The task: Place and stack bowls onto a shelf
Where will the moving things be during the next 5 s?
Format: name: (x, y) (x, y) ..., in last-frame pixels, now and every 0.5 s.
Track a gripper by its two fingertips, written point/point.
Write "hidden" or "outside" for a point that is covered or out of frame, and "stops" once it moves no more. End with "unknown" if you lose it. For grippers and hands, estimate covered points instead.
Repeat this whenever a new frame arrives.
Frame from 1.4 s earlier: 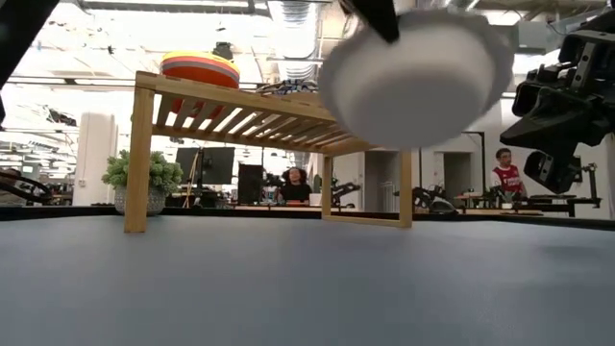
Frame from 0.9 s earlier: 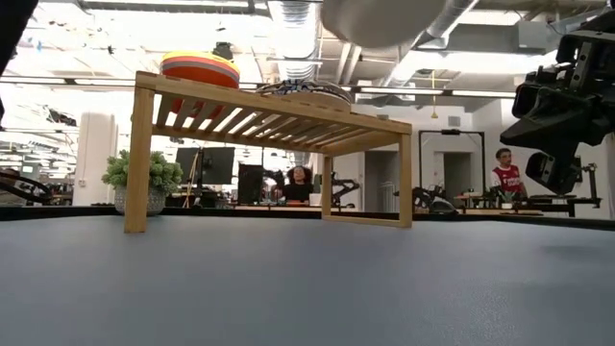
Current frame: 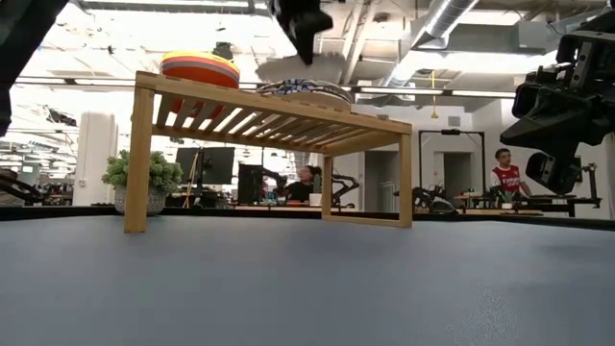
white scalloped bowl: (302, 76) (304, 87) (303, 90) (301, 86) (304, 78) (304, 85) stops
robot's left gripper: (312, 61)/(312, 61) (310, 79)/(310, 79) (310, 84)/(310, 84) (312, 82)/(315, 83) (319, 57)/(324, 57) (324, 34)/(329, 28) outside outside outside outside outside
robot's right gripper: (507, 137)/(506, 144) (507, 137)/(506, 143) (507, 137)/(506, 143) (507, 137)/(506, 143) (507, 137)/(506, 143) (507, 137)/(505, 143) (501, 133)/(500, 139) outside outside outside/(524, 2) (522, 11)/(518, 17)

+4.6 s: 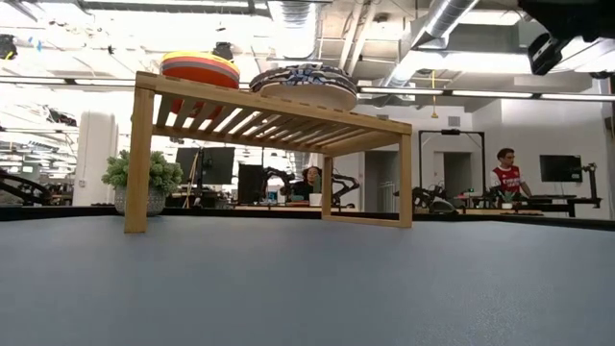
robot's left gripper: outside outside (140, 11)/outside (141, 53)/(118, 25) (146, 77)/(126, 55) stops
robot's right gripper: outside/(523, 4) (522, 14)/(518, 20) (512, 44)/(508, 49) (500, 80)/(497, 84) stops

